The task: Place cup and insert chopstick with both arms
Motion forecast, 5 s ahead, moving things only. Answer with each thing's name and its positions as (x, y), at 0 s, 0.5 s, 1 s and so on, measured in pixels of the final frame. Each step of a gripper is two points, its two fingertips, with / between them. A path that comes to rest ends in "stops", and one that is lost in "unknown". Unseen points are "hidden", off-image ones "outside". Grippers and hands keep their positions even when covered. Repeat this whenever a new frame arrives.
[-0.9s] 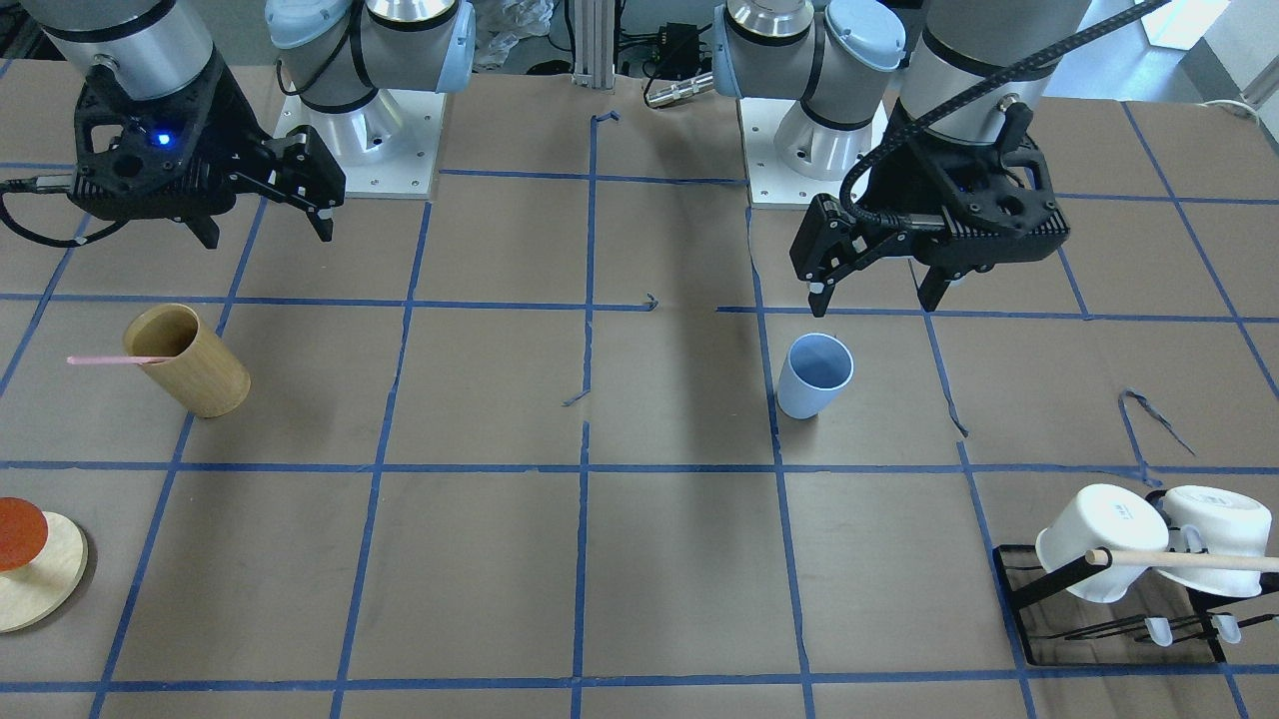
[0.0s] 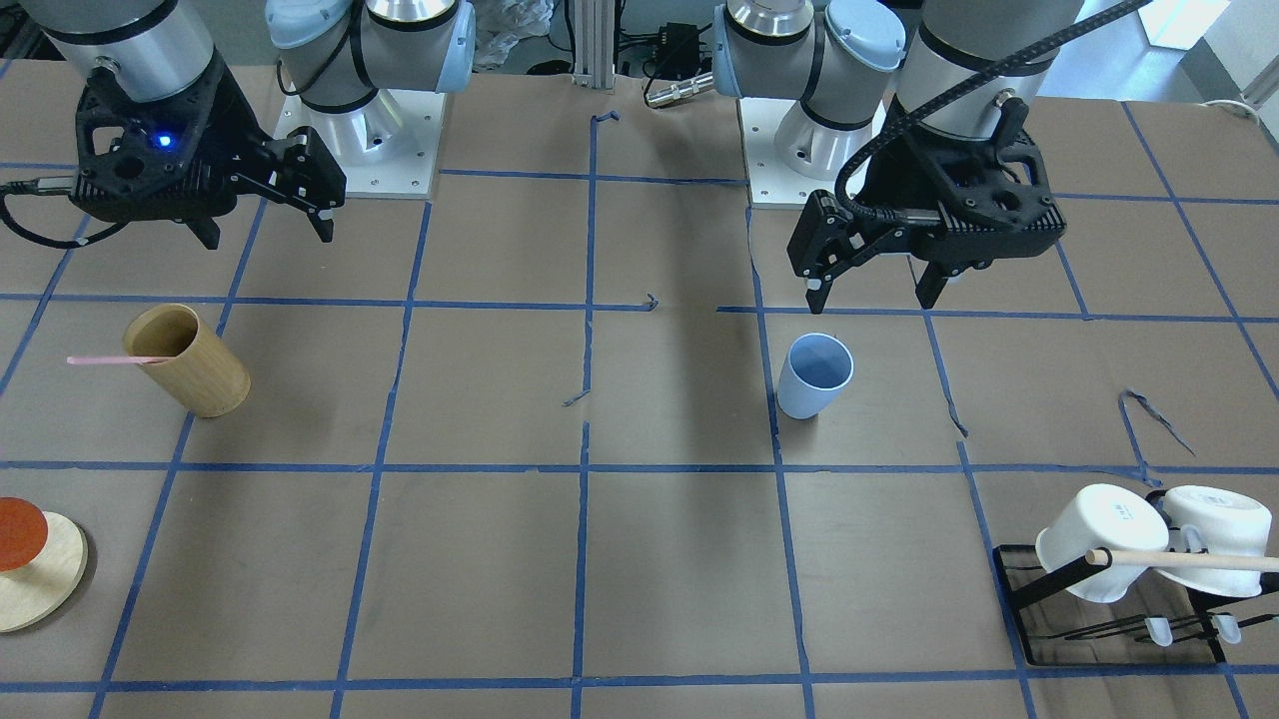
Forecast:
light blue cup: (813, 375) (813, 375) (813, 375) (813, 375) (813, 375) (813, 375) (813, 375) (813, 377) (811, 379) (726, 383) (655, 387)
robot's left gripper: (916, 302)/(817, 307) (915, 302)/(817, 307) (916, 303)/(817, 307) (926, 303)/(825, 305) (927, 310)/(833, 312) (923, 346)/(844, 354) (898, 351)/(829, 355) (861, 365)/(827, 366) (842, 371)/(839, 371) (775, 369)/(771, 369) (677, 378)/(673, 378)
robot's right gripper: (329, 242)/(226, 249) (329, 243)/(226, 249) (329, 244)/(226, 251) (328, 244)/(226, 251) (295, 254)/(191, 252) (189, 319)/(83, 297) (153, 351)/(56, 322) (144, 364)/(59, 334) (132, 383)/(59, 360) (117, 389)/(80, 378) (98, 387)/(89, 384)

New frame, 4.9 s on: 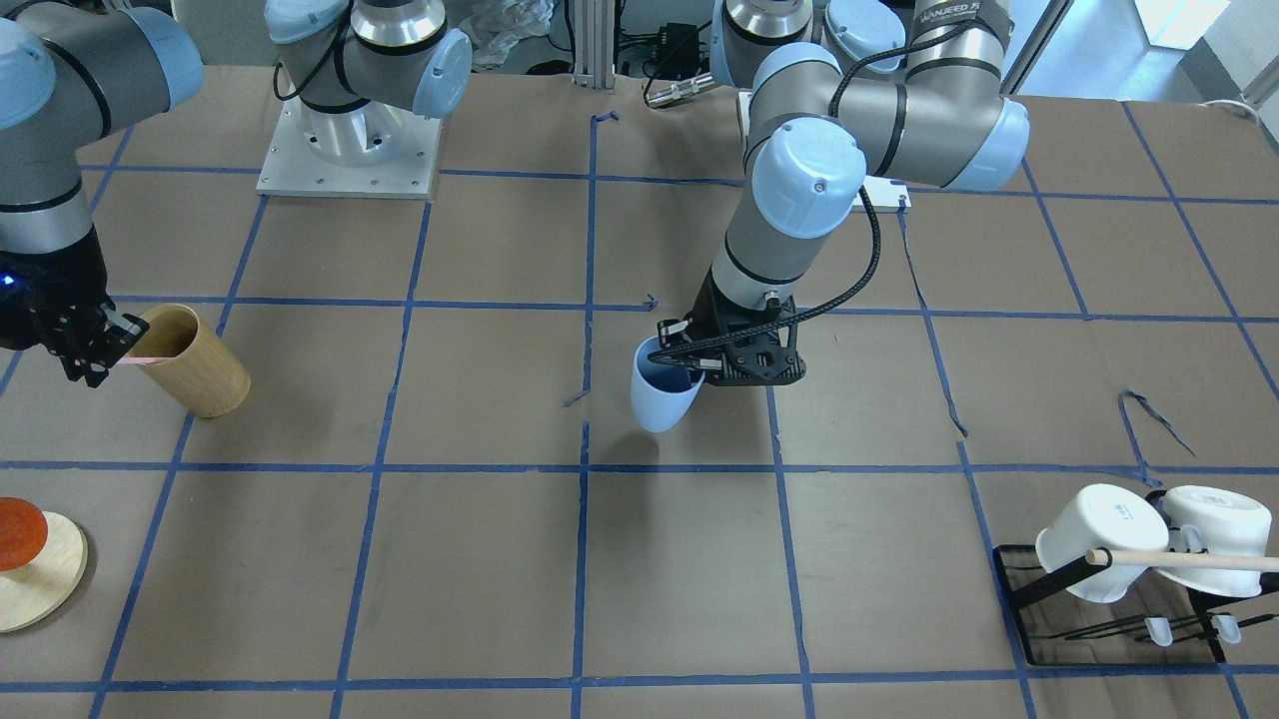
light blue cup: (665, 385) (627, 389) (589, 393) stops
pink chopstick: (132, 359) (122, 350) (112, 340) (114, 315) (198, 323) (311, 335) (464, 353) (562, 364) (586, 364) (584, 387) (583, 403)
robot's left gripper: (699, 372)/(695, 372) (632, 380)/(628, 380) (624, 380)/(620, 380) (625, 381)/(613, 381) (669, 376)/(598, 376) (825, 331)/(730, 327) (905, 299)/(808, 296) (907, 285)/(811, 282) (902, 265)/(808, 263) stops
robot's right gripper: (102, 388)/(85, 383) (91, 385)/(83, 383) (48, 366)/(38, 363) outside (58, 342)/(48, 339) (250, 357)/(240, 355) (438, 374)/(428, 371) (549, 349)/(540, 347) (570, 348)/(561, 345) (575, 349)/(561, 345) (602, 351)/(530, 331)

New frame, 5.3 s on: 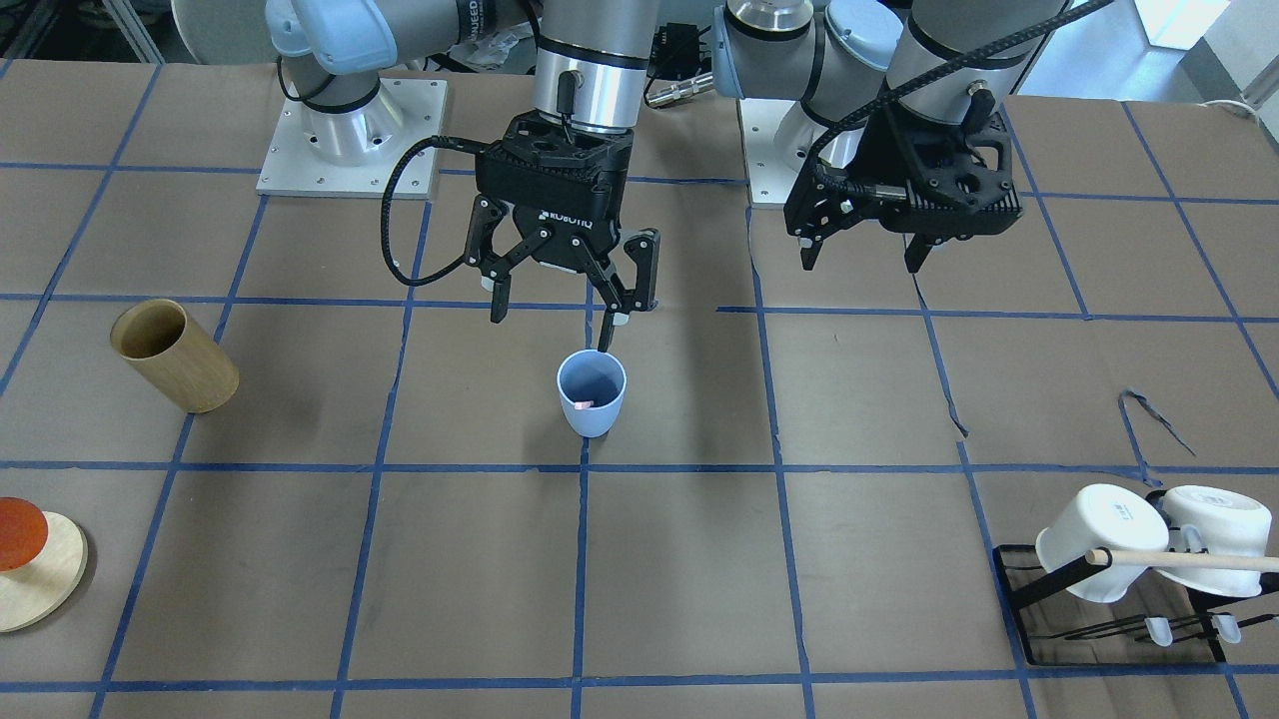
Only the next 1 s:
robot's right gripper: (595, 353)/(499, 327) (483, 359)/(376, 337) (331, 343)/(219, 323)

